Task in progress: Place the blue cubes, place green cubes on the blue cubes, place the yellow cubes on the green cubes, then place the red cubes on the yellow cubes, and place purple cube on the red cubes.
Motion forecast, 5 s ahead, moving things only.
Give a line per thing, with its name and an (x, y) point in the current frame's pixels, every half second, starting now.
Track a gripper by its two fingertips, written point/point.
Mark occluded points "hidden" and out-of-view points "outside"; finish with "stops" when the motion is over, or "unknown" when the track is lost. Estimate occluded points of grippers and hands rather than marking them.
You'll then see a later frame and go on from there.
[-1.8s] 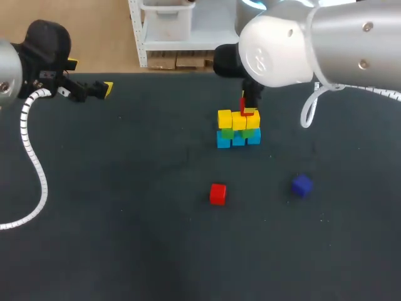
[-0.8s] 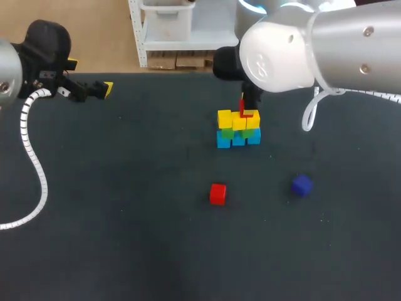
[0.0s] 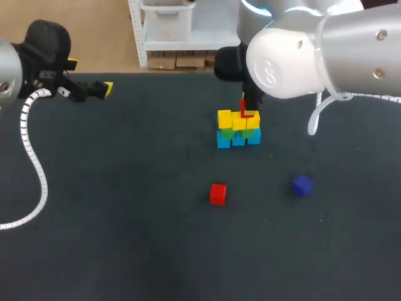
robot's left gripper: (75, 66)/(107, 87) (75, 66)/(107, 87) (75, 66)/(107, 87) (75, 66)/(107, 87) (75, 66)/(107, 87) (75, 66)/(107, 87) (75, 66)/(107, 87) (75, 66)/(107, 87) (75, 66)/(107, 87) (75, 66)/(107, 87) (87, 62)/(116, 89)
robot's right gripper: (249, 113)/(248, 103) (249, 114)/(247, 104) (248, 115)/(246, 102) (253, 113)/(251, 83) (284, 90)/(291, 62) (302, 75)/(316, 52) (316, 71)/(336, 51) (324, 72)/(346, 53) stops

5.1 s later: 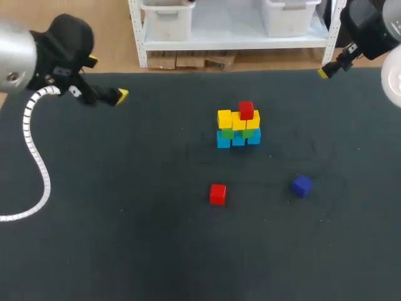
red cube: (218, 194) (218, 194) (218, 194) (218, 194) (218, 194) (218, 194) (218, 194) (217, 194) (206, 171) (196, 136) (211, 121)
robot's left gripper: (96, 64)/(122, 94) (135, 98)/(144, 137) (185, 135)/(176, 175) (202, 160)/(195, 192) (212, 170)/(207, 201) (216, 175)/(211, 207) (220, 180)/(216, 212) (217, 189)/(216, 202) (198, 165)/(198, 175) (193, 126)/(193, 137) (212, 122)/(211, 131)

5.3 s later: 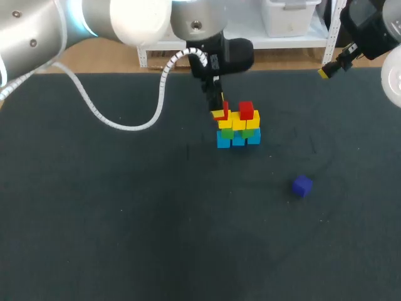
red cube: (221, 110) (226, 109) (230, 107) (232, 108) stops
robot's left gripper: (219, 105)/(219, 114) (227, 104)/(227, 113) (228, 102)/(229, 111) (228, 103)/(229, 112) (230, 104)/(231, 112) (230, 105)/(231, 113) (230, 102)/(232, 114) (222, 83)/(227, 105) (187, 51)/(195, 74) (134, 30)/(152, 53) (97, 40)/(126, 64)

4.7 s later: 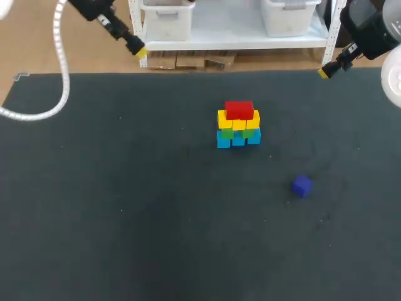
robot's left gripper: (120, 30)/(141, 54) (83, 47)/(117, 67) (58, 52)/(97, 66) (62, 57)/(101, 71) stops
robot's right gripper: (323, 74)/(346, 55) (323, 74)/(346, 55) (323, 74)/(346, 55) (323, 74)/(345, 55) (323, 74)/(346, 55) (323, 74)/(346, 55) (327, 80)/(347, 57) (326, 105)/(335, 77) (308, 142)/(318, 116) (305, 167)/(315, 144) (302, 188)/(310, 163)

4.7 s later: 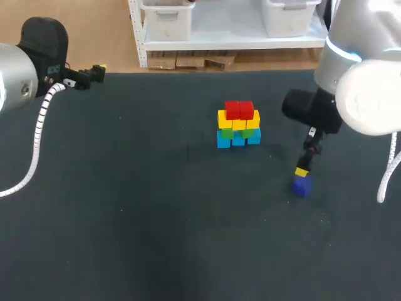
purple cube: (302, 186) (303, 182) (303, 178) (307, 141) (291, 99) (263, 83) (244, 87) (240, 93) (240, 96) stops
robot's right gripper: (301, 174)/(310, 150) (300, 192)/(308, 168) (300, 186)/(305, 173) (313, 145)/(314, 135) (293, 102)/(291, 91) (257, 87)/(253, 76) (243, 94)/(240, 84) (240, 99)/(237, 90) (239, 101)/(237, 93) (240, 104)/(237, 95) (240, 106)/(236, 94)

